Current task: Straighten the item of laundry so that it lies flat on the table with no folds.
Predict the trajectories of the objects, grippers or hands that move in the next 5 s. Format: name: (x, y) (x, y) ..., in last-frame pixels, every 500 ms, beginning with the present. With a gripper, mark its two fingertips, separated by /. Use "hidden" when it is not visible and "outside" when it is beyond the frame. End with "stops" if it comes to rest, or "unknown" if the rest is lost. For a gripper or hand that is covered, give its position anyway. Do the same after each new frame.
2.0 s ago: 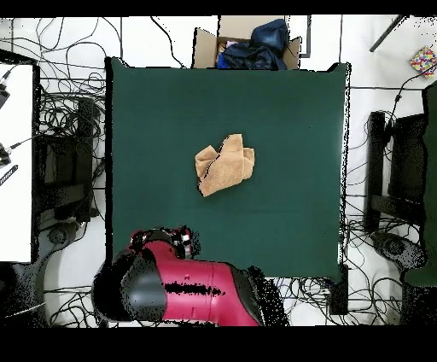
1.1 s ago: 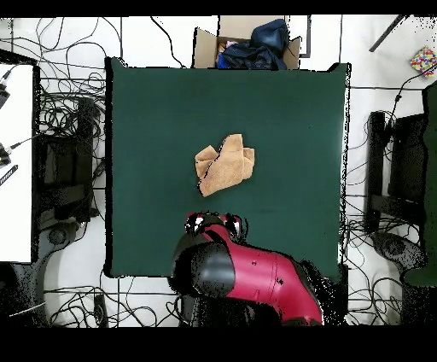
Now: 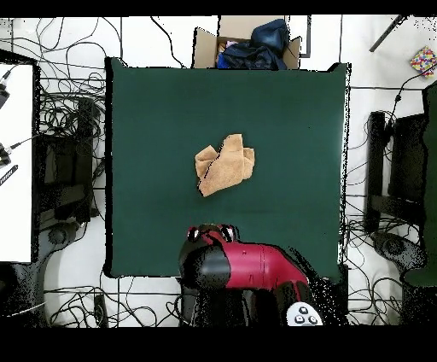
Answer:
gripper: (206, 226)/(220, 225) (210, 225)/(224, 223) (215, 219)/(228, 217) (218, 215)/(231, 213) (219, 210)/(231, 208) (219, 209)/(232, 207) (220, 209)/(232, 207) (223, 196)/(235, 194) (223, 184)/(235, 182) stops

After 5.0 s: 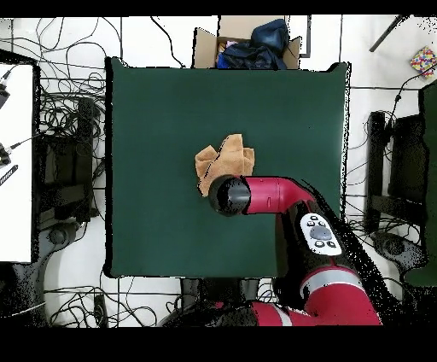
gripper: (224, 186)/(236, 184) (226, 187)/(238, 185) (227, 188)/(239, 186) (228, 183)/(239, 181) (223, 173)/(235, 170) (229, 162)/(241, 159) (237, 158)/(249, 156) (239, 156)/(252, 154) stops

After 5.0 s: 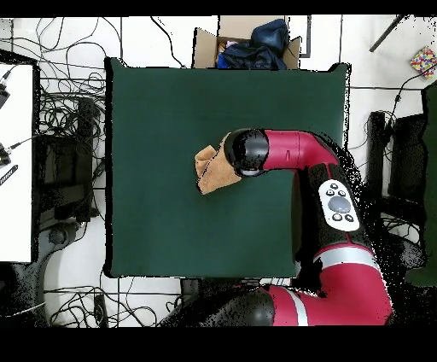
gripper: (240, 154)/(252, 152) (239, 154)/(252, 152) (233, 153)/(246, 151) (226, 153)/(238, 151) (228, 153)/(240, 151) (230, 153)/(242, 151) (230, 153)/(243, 151) (221, 155)/(233, 153) (214, 155)/(225, 151) (217, 155)/(229, 152) (219, 155)/(231, 152)

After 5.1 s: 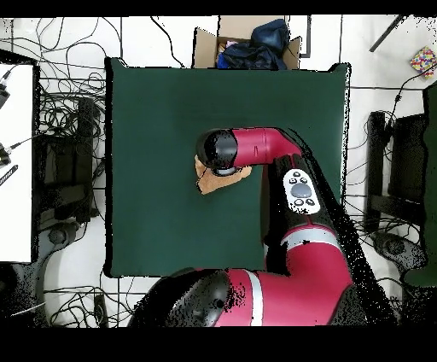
gripper: (219, 155)/(231, 152) (219, 154)/(231, 152) (220, 154)/(232, 152) (220, 153)/(231, 150) (225, 150)/(225, 150) (225, 150)/(225, 150) (226, 152)/(226, 152) (227, 153)/(227, 153) (227, 152)/(233, 151) (226, 154)/(240, 152) (223, 153)/(237, 151)

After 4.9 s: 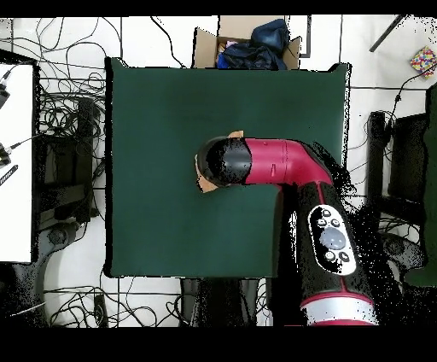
gripper: (223, 154)/(237, 152) (216, 153)/(230, 151) (203, 163)/(216, 160) (203, 165)/(216, 162) (205, 164)/(218, 162) (206, 161)/(219, 158) (206, 159)/(219, 157) (205, 162)/(217, 160) (205, 161)/(216, 159) (204, 159)/(216, 157) (211, 156)/(211, 156)

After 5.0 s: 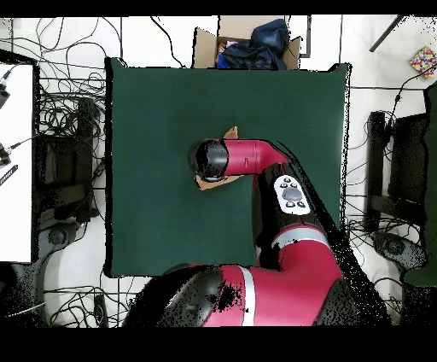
gripper: (211, 156)/(211, 156) (211, 156)/(211, 156) (214, 154)/(214, 154) (221, 149)/(221, 149) (222, 147)/(235, 145) (223, 149)/(237, 147) (221, 155)/(234, 153) (227, 158)/(241, 156) (234, 159)/(248, 158) (231, 159)/(244, 157) (231, 158)/(245, 157)

